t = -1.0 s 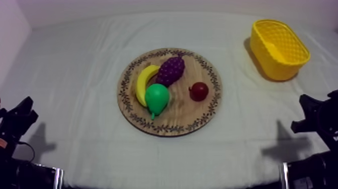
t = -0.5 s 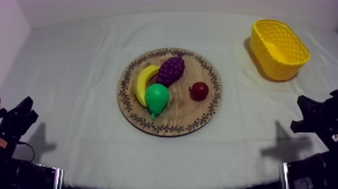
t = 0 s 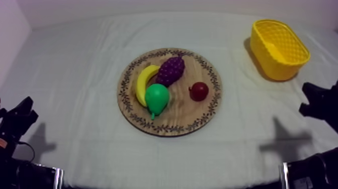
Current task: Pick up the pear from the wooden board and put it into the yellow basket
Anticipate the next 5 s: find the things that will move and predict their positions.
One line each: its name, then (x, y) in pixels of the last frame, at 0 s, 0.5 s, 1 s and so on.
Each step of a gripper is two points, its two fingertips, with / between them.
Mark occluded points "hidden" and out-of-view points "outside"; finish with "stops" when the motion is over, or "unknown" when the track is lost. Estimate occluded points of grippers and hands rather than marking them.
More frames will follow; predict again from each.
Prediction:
green pear: (157, 98) (157, 98) (157, 98) (157, 98) (157, 98) (157, 98) (159, 98) (168, 88) (209, 40) (260, 16) (274, 37)
robot's right gripper: (305, 86)/(306, 86) (308, 38)/(308, 38) (264, 14)/(264, 14) (205, 44)/(206, 44) (171, 67)/(199, 62) (153, 81)/(187, 74) (148, 94)/(180, 86) (155, 91)/(179, 85) (193, 35)/(217, 35) (256, 7)/(277, 14) (267, 22)/(291, 31)

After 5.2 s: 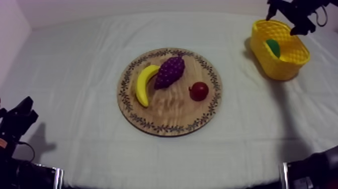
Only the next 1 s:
robot's right gripper: (266, 21)/(293, 31) (294, 23)/(308, 29) (311, 67)/(313, 67)

